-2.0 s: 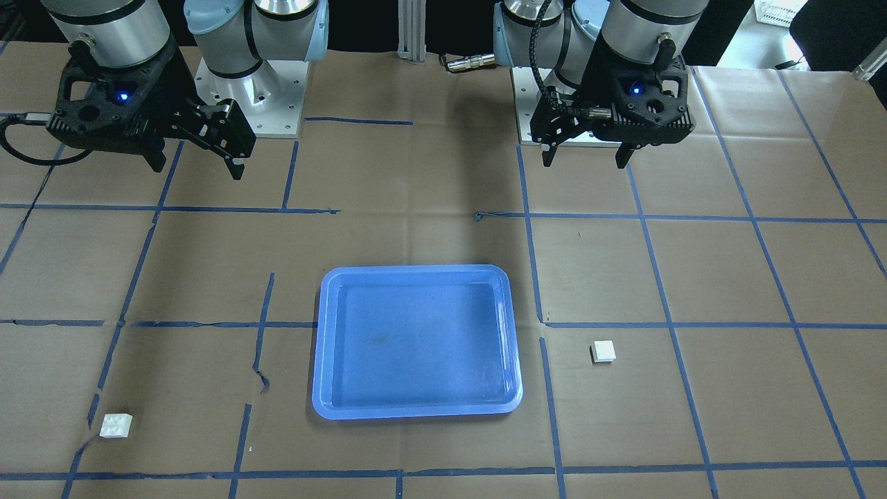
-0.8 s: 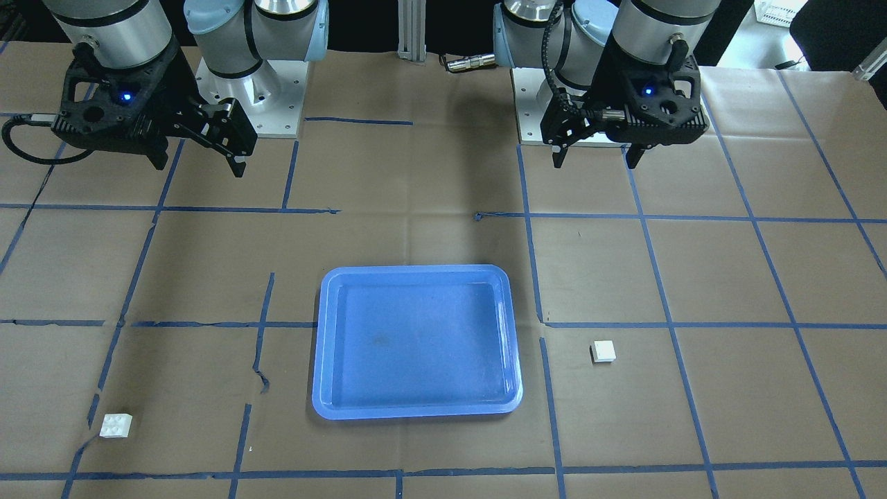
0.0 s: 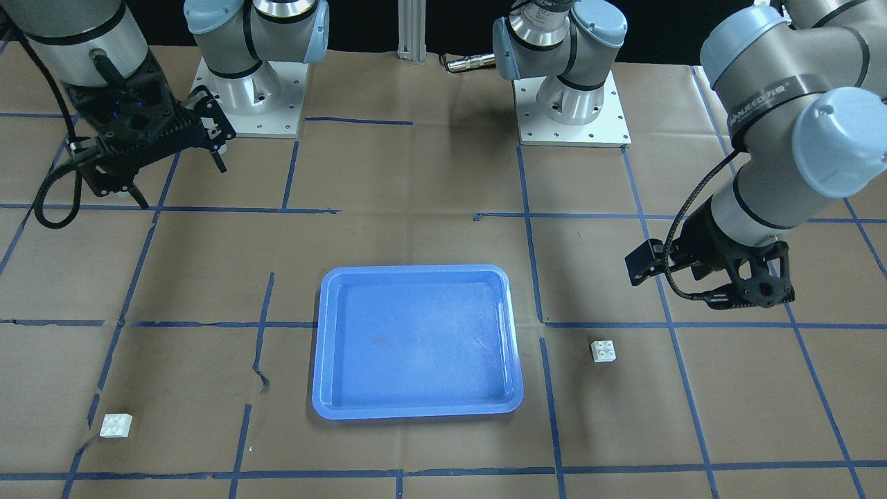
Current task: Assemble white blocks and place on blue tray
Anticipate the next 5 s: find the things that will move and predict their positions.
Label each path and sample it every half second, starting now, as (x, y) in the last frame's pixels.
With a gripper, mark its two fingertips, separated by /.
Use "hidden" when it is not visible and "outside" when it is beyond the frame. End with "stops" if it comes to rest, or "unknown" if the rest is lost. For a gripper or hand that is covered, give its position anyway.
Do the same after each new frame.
white block: (603, 351) (603, 351) (603, 351) (603, 351) (604, 353) hidden hidden hidden (452, 328) (434, 330) (429, 328)
white block: (116, 426) (116, 426) (116, 426) (116, 426) (116, 426) (116, 426) (116, 426) (116, 426) (115, 426) (107, 427) (116, 396)
robot's left gripper: (693, 274)/(635, 280) (664, 338)/(611, 336) (636, 358)/(587, 354) (623, 354)/(585, 350) (612, 352)/(593, 350) (595, 356)/(576, 347) (536, 351)/(526, 333) (476, 341)/(474, 322) (441, 332)/(442, 315) (433, 338)/(435, 320) (427, 335)/(427, 317)
robot's right gripper: (220, 171)/(149, 202) (136, 193)/(92, 251) (41, 272)/(20, 344) (10, 330)/outside (40, 372)/(16, 440) (89, 404)/(69, 467) (113, 403)/(98, 462) (119, 400)/(105, 456) (119, 408)/(110, 448) (112, 417)/(106, 440) (94, 394)/(88, 418)

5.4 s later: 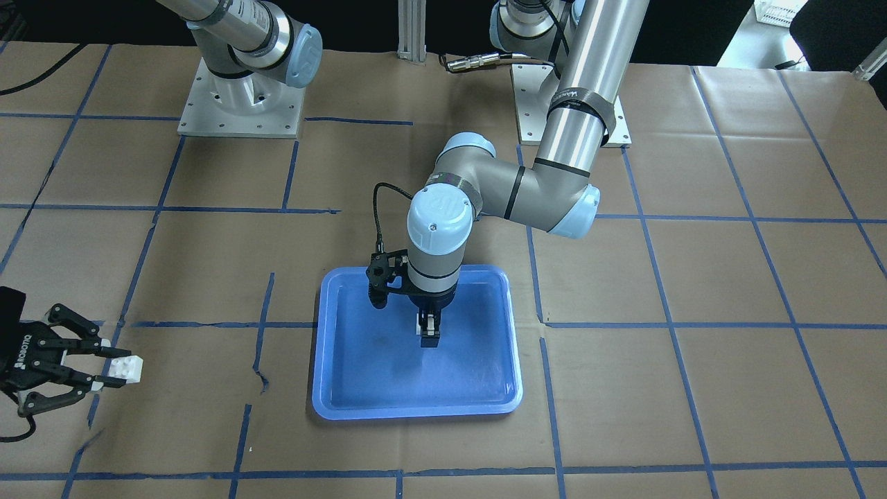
white block: (125, 369) (205, 356) (286, 343) (336, 339) (370, 339) (394, 338) (397, 334) (400, 329) (403, 325) stops
robot's left gripper: (427, 339)/(427, 308) (461, 326)/(455, 278) (518, 250)/(504, 199) (554, 201)/(532, 151) (609, 195)/(559, 158) (626, 191)/(560, 184) (627, 188)/(563, 190) (628, 181)/(564, 184) stops
robot's right gripper: (133, 357)/(128, 381) (207, 328)/(204, 350) (282, 329)/(280, 350) (364, 330)/(362, 350) (395, 334)/(393, 352) (401, 328)/(399, 346) (405, 318)/(403, 336) (406, 315)/(404, 333) stops

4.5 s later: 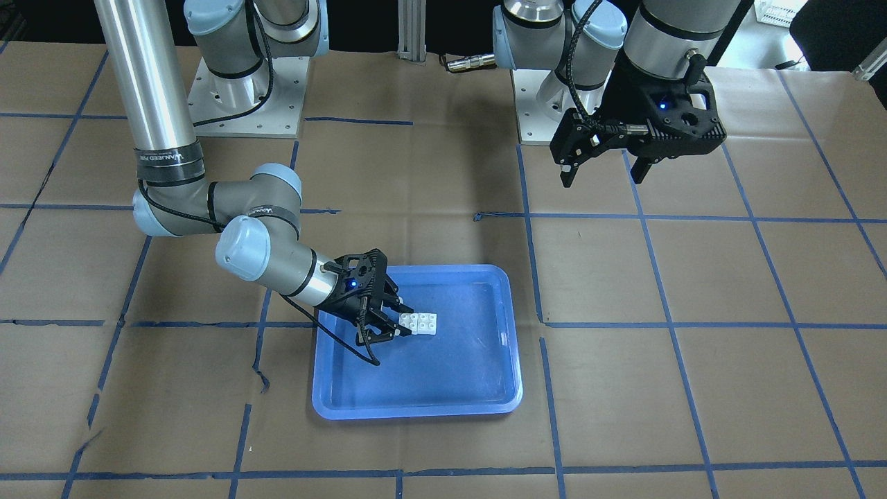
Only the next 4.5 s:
robot's left gripper: (631, 180)/(567, 183) (634, 179)/(569, 183) (635, 178)/(570, 179) (637, 176)/(571, 177) (638, 175)/(572, 176) (638, 174)/(572, 175) (639, 173)/(573, 173) (639, 165)/(573, 166) stops
robot's right gripper: (411, 314)/(409, 332) (411, 313)/(409, 331) (411, 312)/(409, 331) (410, 307)/(407, 336) (406, 302)/(397, 349) (380, 313)/(353, 362) (312, 307)/(260, 344) (251, 260)/(186, 272) (234, 200)/(161, 200) (247, 189)/(173, 187)

